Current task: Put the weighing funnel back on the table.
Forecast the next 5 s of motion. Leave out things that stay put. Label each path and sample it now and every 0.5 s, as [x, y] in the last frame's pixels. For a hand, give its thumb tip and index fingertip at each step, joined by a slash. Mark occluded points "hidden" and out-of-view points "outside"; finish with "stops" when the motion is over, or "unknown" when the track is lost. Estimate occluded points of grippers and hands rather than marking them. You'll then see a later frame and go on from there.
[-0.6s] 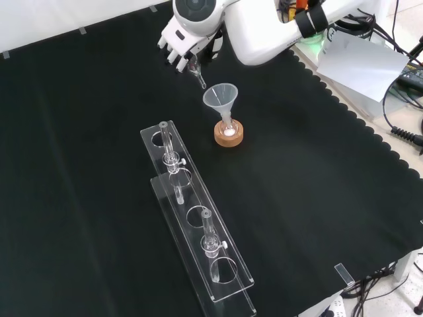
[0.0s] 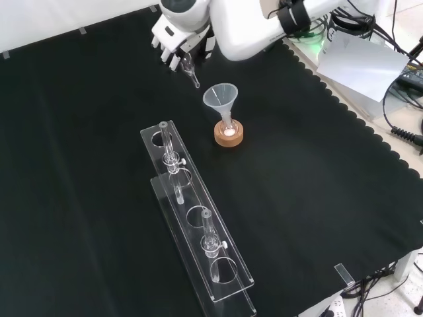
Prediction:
glass weighing funnel: [189, 67] [184, 76] [178, 85] [174, 91] [171, 95] [170, 97] [170, 99] [170, 101] [172, 105] [171, 107] [169, 108]
white robot hand: [198, 60]/[177, 68] [193, 69]/[172, 77] [187, 78]/[167, 86] [183, 85]/[163, 92] [181, 90]/[161, 96] [179, 91]/[159, 99] [180, 92]/[160, 100] [180, 95]/[160, 103] [181, 99]/[161, 107] [181, 99]/[157, 107] [180, 98]/[152, 106]

